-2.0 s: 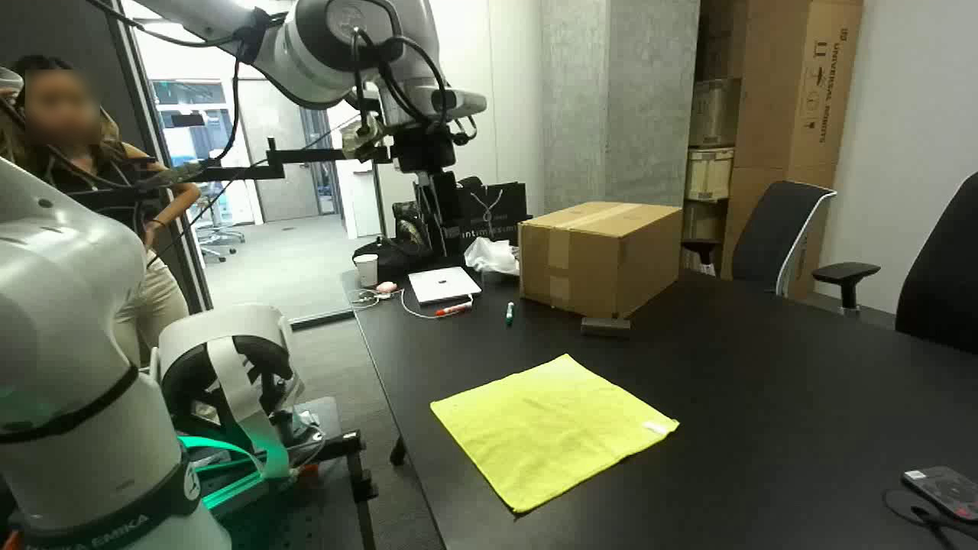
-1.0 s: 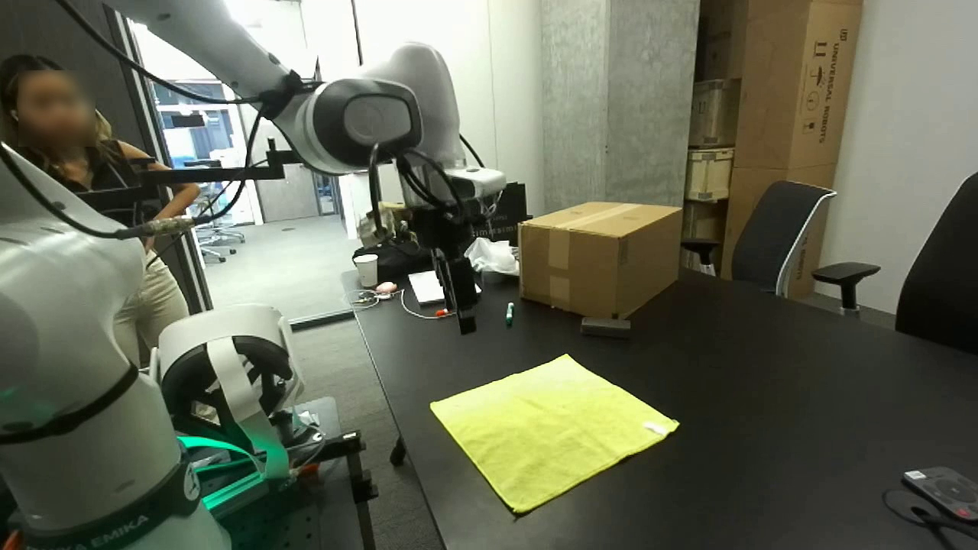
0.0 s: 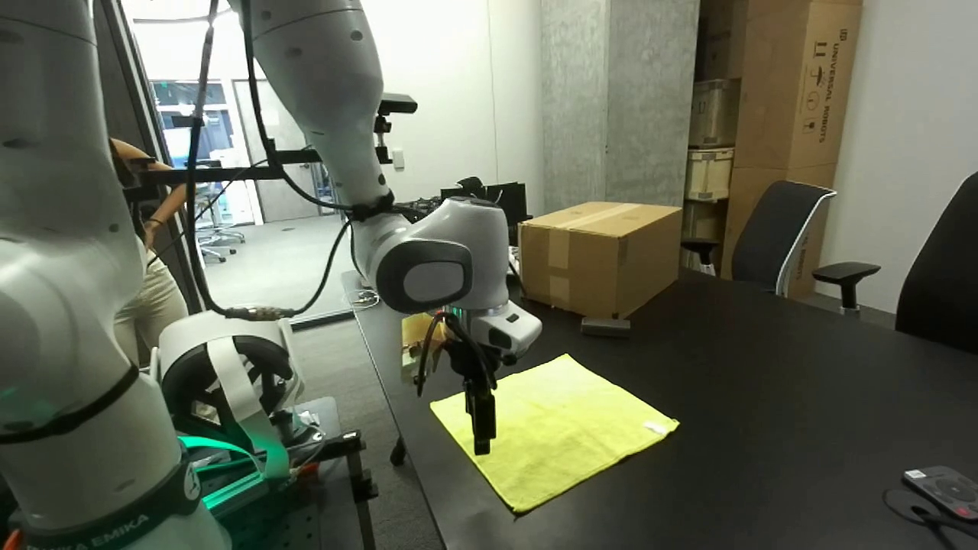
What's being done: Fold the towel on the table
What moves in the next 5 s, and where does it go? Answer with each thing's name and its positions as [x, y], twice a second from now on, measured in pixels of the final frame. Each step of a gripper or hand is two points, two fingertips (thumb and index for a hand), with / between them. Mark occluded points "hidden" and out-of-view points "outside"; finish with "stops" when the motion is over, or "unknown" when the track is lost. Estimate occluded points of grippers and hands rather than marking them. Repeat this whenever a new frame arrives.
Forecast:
yellow towel: [550, 429] [550, 429] [550, 429] [550, 429] [550, 429] [551, 428] [552, 426] [553, 421] [556, 414] [564, 408] [571, 405]
person's hand: [148, 240]/[144, 254] [155, 250]/[154, 263] [169, 271]/[175, 285] [174, 277]/[181, 290] [174, 278]/[182, 291] [174, 278]/[182, 292] [175, 279]/[183, 293] [178, 281]/[184, 294] [182, 280]/[188, 293] [184, 275]/[191, 288] [188, 271]/[193, 282]
gripper: [482, 451]/[472, 413] [505, 473]/[493, 433] [519, 506]/[507, 462] [531, 529]/[522, 481] [537, 527]/[530, 480] [539, 501]/[536, 481] [539, 491]/[536, 480] [534, 460]/[533, 458] [542, 424]/[541, 423] [572, 393]/[571, 392] [586, 378]/[585, 377]

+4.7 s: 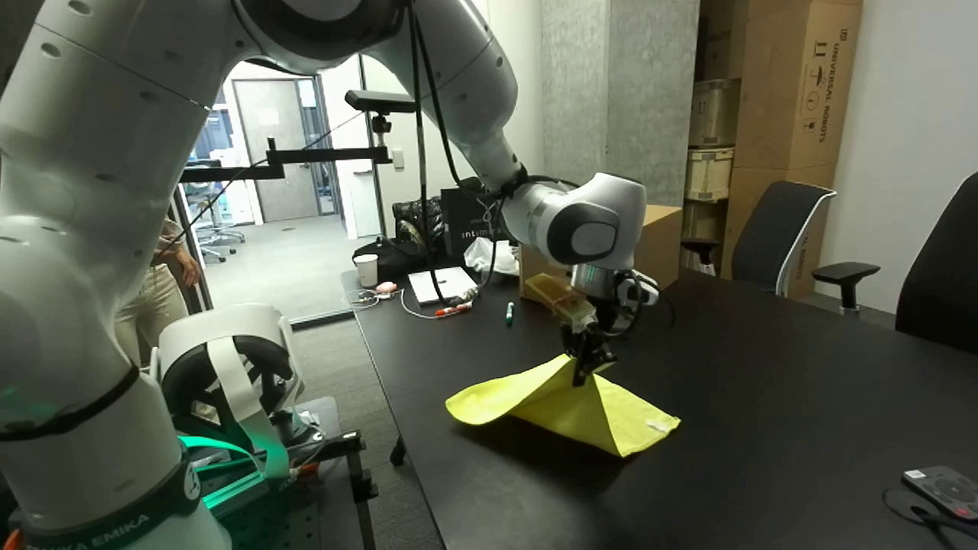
yellow towel: [567, 406] [573, 405] [579, 404] [586, 405] stops
gripper: [579, 387]/[578, 386] [588, 375]/[587, 374] [604, 378]/[604, 378] [622, 397]/[622, 396] [634, 393]/[633, 391] [638, 387]/[634, 373] [611, 377]/[595, 356] [572, 377]/[547, 356] [547, 378]/[515, 360] [542, 390]/[506, 375] [550, 396]/[513, 381]

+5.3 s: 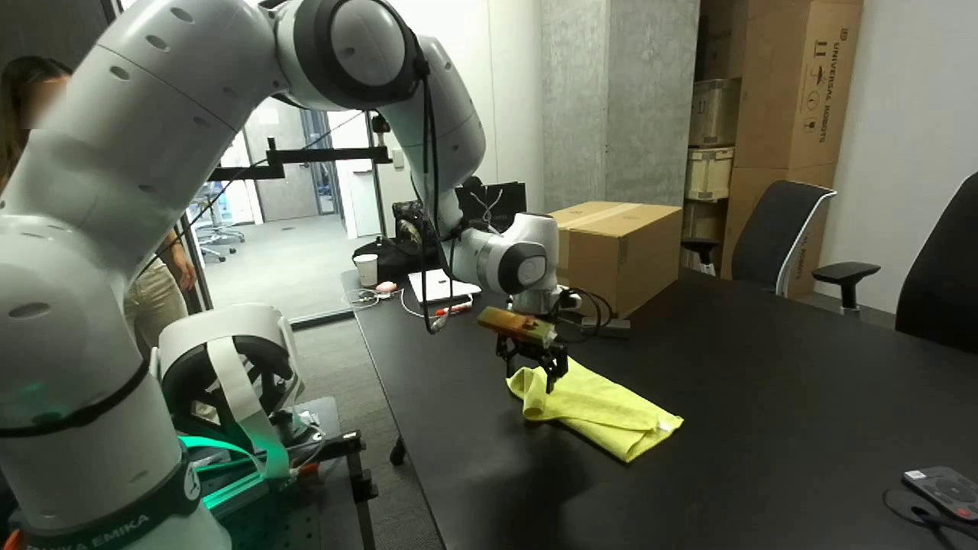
person's hand: [183, 280]/[190, 293] [183, 280]/[190, 292] [183, 279]/[190, 291] [183, 278]/[190, 290] [184, 278]/[190, 290] [185, 278]/[191, 289] [199, 269]/[204, 278] [219, 255]/[223, 262] outside outside outside
gripper: [550, 392]/[513, 378] [549, 392]/[513, 379] [553, 402]/[516, 388] [548, 406]/[525, 397] [544, 402]/[534, 398] [549, 385]/[546, 384] [563, 356]/[560, 356] [569, 345]/[567, 346] [575, 363]/[573, 364] [590, 353]/[588, 353] [606, 346]/[592, 350]

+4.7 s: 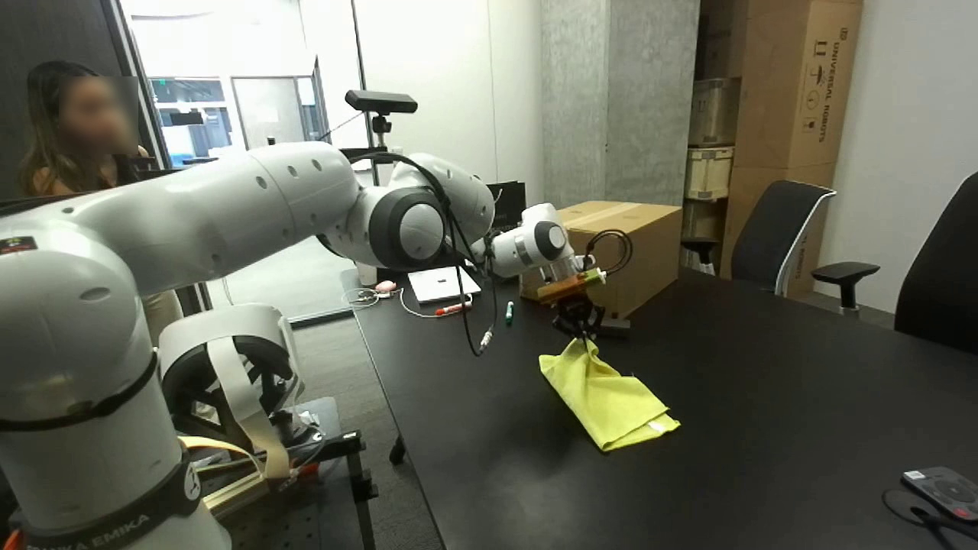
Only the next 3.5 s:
gripper: [596, 350]/[593, 351] [614, 344]/[593, 349] [657, 349]/[617, 353] [669, 360]/[629, 357] [651, 346]/[613, 340] [623, 337]/[586, 331] [573, 335]/[542, 324] [513, 340]/[489, 326]

